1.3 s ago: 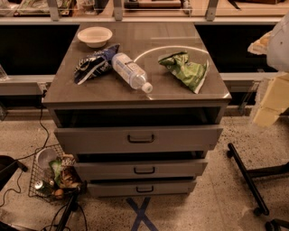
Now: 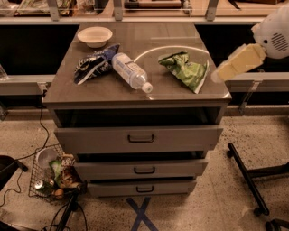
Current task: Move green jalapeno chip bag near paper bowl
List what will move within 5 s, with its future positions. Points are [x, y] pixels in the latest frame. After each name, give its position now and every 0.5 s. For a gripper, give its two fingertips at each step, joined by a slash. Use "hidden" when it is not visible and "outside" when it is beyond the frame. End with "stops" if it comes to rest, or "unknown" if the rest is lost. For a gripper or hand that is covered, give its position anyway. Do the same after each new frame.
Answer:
green jalapeno chip bag: [186, 70] [186, 70] [186, 70] [186, 70] [186, 70] [186, 70] [185, 70] [183, 71] [182, 70] [180, 70] [179, 55]
robot gripper: [214, 78]/[231, 56] [208, 76]/[220, 59] [202, 73]/[209, 61] [196, 72]/[204, 62] [189, 72]/[199, 63] [187, 76]/[196, 66] [182, 82]/[193, 68] [180, 80]/[190, 67] [182, 77]/[185, 69] [180, 77]/[183, 69] [180, 62]/[183, 55]

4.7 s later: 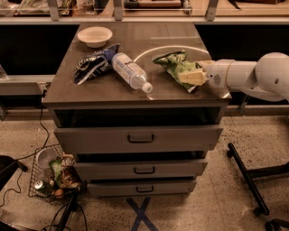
green jalapeno chip bag: [179, 70] [179, 48] [174, 32] [163, 21] [149, 11] [145, 13] [142, 16] [139, 19] [137, 22] [137, 24] [138, 27]
robot gripper: [179, 77]/[182, 69] [180, 54]/[183, 47] [175, 38]/[178, 32] [165, 26]/[168, 20] [151, 16]/[154, 11] [145, 17]/[148, 12] [141, 20]/[145, 14] [139, 24]/[142, 18] [136, 27]/[140, 21] stops

